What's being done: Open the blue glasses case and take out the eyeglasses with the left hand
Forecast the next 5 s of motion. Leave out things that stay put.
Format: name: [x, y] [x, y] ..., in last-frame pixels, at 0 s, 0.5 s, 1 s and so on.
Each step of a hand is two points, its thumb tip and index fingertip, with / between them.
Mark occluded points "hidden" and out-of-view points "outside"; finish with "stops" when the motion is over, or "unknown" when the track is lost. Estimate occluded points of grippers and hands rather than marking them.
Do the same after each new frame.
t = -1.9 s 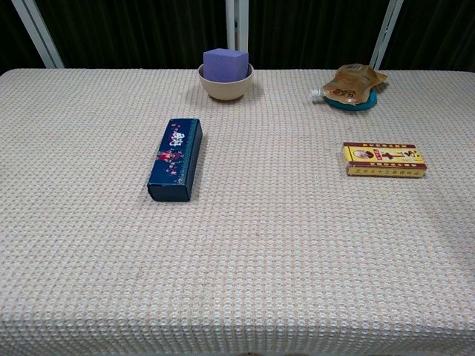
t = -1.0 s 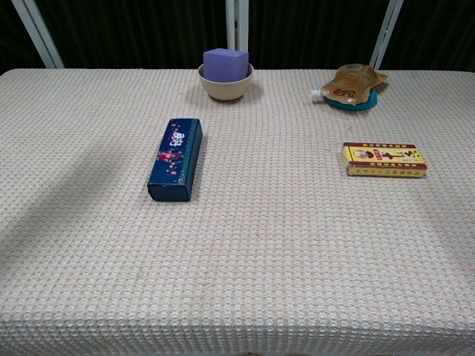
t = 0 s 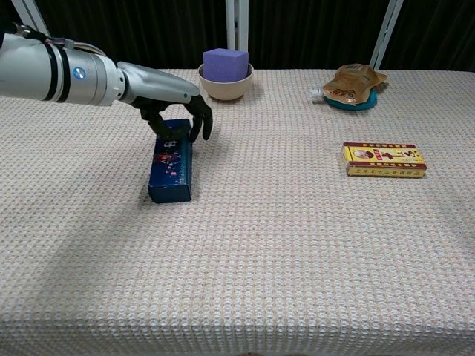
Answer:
blue glasses case: [171, 161] [136, 162] [136, 162] [136, 162] [136, 162] [134, 158] [135, 152] [137, 147] [137, 145] [142, 152] [147, 167]
left five-fingered robot hand: [187, 131]/[191, 142] [115, 125]/[116, 142] [131, 149]/[139, 143] [135, 161]/[152, 139] [133, 165]/[153, 138] [131, 159]/[145, 139] [133, 143]/[142, 127] [128, 120]/[135, 107] [132, 118]/[138, 114] [160, 150]/[164, 152] [148, 164]/[148, 169]

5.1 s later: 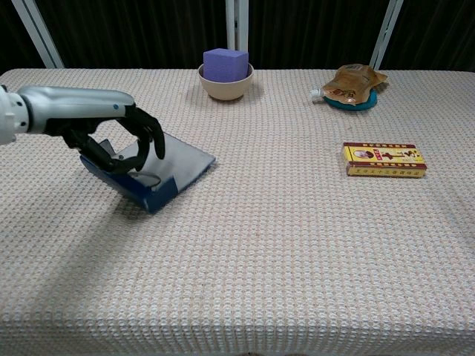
blue glasses case: [146, 170] [148, 171] [150, 171] [196, 164] [221, 164] [216, 162] [202, 167] [177, 166] [139, 155] stops
round thin-framed eyeglasses: [132, 172] [132, 177] [134, 177] [178, 158] [209, 150] [201, 148] [189, 151] [175, 148] [150, 140] stops
left five-fingered robot hand: [139, 161]/[138, 170] [70, 153]/[73, 163] [76, 167]/[82, 171] [150, 156]/[159, 151] [186, 157]/[204, 125] [182, 161]/[201, 127] [160, 163]/[179, 131] [141, 150]/[161, 111] [121, 124]/[139, 88] [144, 130]/[162, 114] [143, 128]/[156, 119]

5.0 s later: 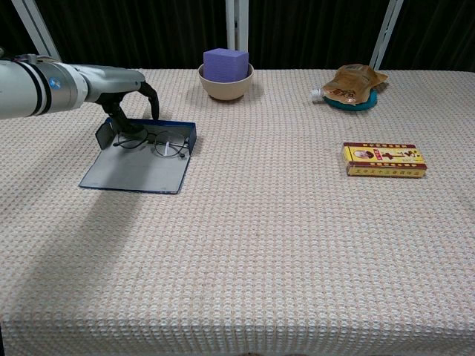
blue glasses case: [141, 156] [141, 156] [142, 154] [150, 141] [158, 124] [164, 130] [165, 137] stops
round thin-framed eyeglasses: [151, 142] [151, 142] [152, 140] [160, 126] [163, 141] [164, 160] [165, 162] [165, 164] stops
left five-fingered robot hand: [143, 128]/[156, 119] [143, 127]/[153, 121] [145, 125]/[152, 119] [150, 111]/[160, 103] [153, 96]/[164, 82] [159, 96]/[168, 80] [156, 120]/[166, 112] [147, 155]/[155, 144] [153, 172]/[162, 159] [159, 175]/[164, 166] [163, 170]/[166, 166]

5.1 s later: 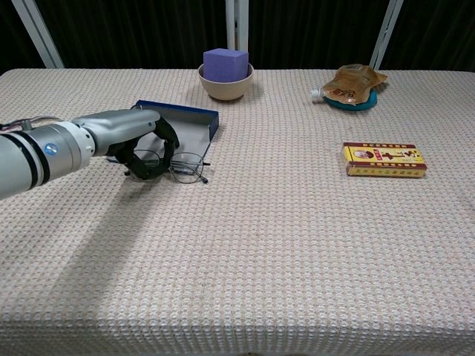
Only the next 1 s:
round thin-framed eyeglasses: [167, 167] [172, 166] [186, 225]
left five-fingered robot hand: [163, 169]/[166, 166] [164, 171]/[168, 168] [173, 222]/[194, 209]

